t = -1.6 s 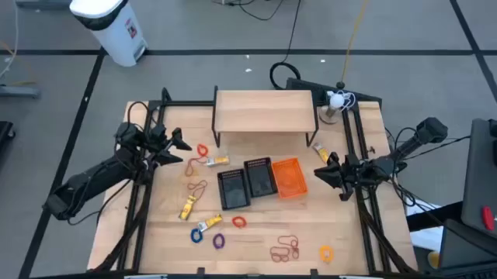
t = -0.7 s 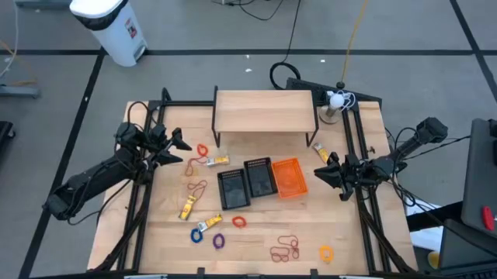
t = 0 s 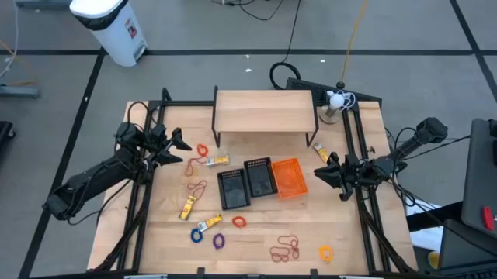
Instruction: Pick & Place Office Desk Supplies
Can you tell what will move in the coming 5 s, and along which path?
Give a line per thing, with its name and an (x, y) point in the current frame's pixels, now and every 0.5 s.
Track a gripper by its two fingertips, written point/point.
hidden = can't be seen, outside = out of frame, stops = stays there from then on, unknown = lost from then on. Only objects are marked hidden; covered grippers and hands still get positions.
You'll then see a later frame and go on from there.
robot's left gripper: (192, 151)/(183, 161) (192, 151)/(183, 161) (193, 144)/(186, 157) (193, 132)/(190, 145) (190, 117)/(191, 128) (192, 119)/(193, 122) (200, 129)/(200, 129) (195, 130)/(195, 131) (182, 146)/(183, 147) (187, 147)/(188, 152) (191, 148)/(190, 157)
robot's right gripper: (313, 175)/(313, 173) (313, 175)/(313, 173) (316, 166)/(316, 164) (316, 160)/(316, 158) (313, 161)/(313, 159) (312, 154)/(313, 152) (314, 154)/(315, 152) (312, 158)/(313, 155) (312, 157)/(313, 155) (313, 163)/(313, 161) (311, 165)/(311, 163)

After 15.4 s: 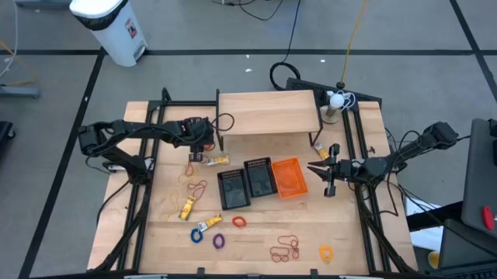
red coiled hair tie: (209, 146) (211, 143) (210, 144) (212, 142) (207, 139) (203, 145) (210, 155) (216, 166) (224, 177) (232, 188) (236, 194)
robot's left gripper: (202, 137)/(202, 145) (202, 139)/(203, 147) (202, 143)/(202, 144) (197, 136)/(197, 136) (198, 125)/(198, 125) (211, 143)/(211, 143) (228, 177)/(228, 177) (221, 170)/(221, 170) (227, 166)/(227, 166) (233, 182)/(233, 185) (233, 180)/(234, 186)
robot's right gripper: (307, 168)/(308, 165) (307, 168)/(308, 165) (307, 167)/(308, 164) (307, 167)/(308, 165) (307, 167)/(308, 165) (307, 167)/(308, 165) (306, 170)/(306, 167) (298, 175)/(298, 173) stops

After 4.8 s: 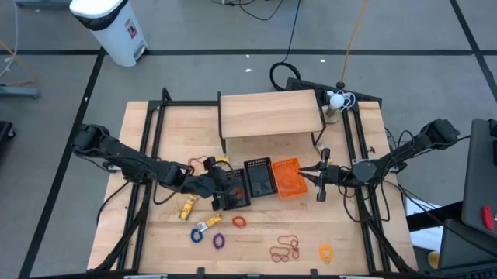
robot's left gripper: (233, 180)/(234, 185) (223, 181)/(225, 186) (200, 181)/(203, 186) (189, 181)/(193, 185) (193, 182)/(197, 186) (194, 185)/(197, 189) (196, 182)/(199, 187) (196, 182)/(200, 186) (198, 178)/(201, 182) (196, 183)/(199, 188) (194, 186)/(197, 190)

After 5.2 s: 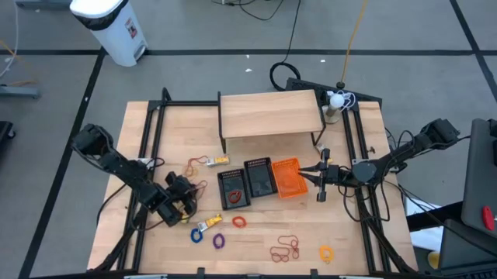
red rubber band: (198, 189) (199, 189) (202, 187) (201, 191) (217, 183) (234, 175) (245, 174) (252, 175) (257, 176) stops
robot's left gripper: (195, 186)/(197, 190) (197, 188)/(197, 188) (204, 183)/(204, 183) (217, 188)/(217, 188) (226, 176)/(226, 176) (238, 164)/(238, 164) (248, 160)/(248, 160) (253, 168)/(253, 168) (254, 165)/(254, 165) stops

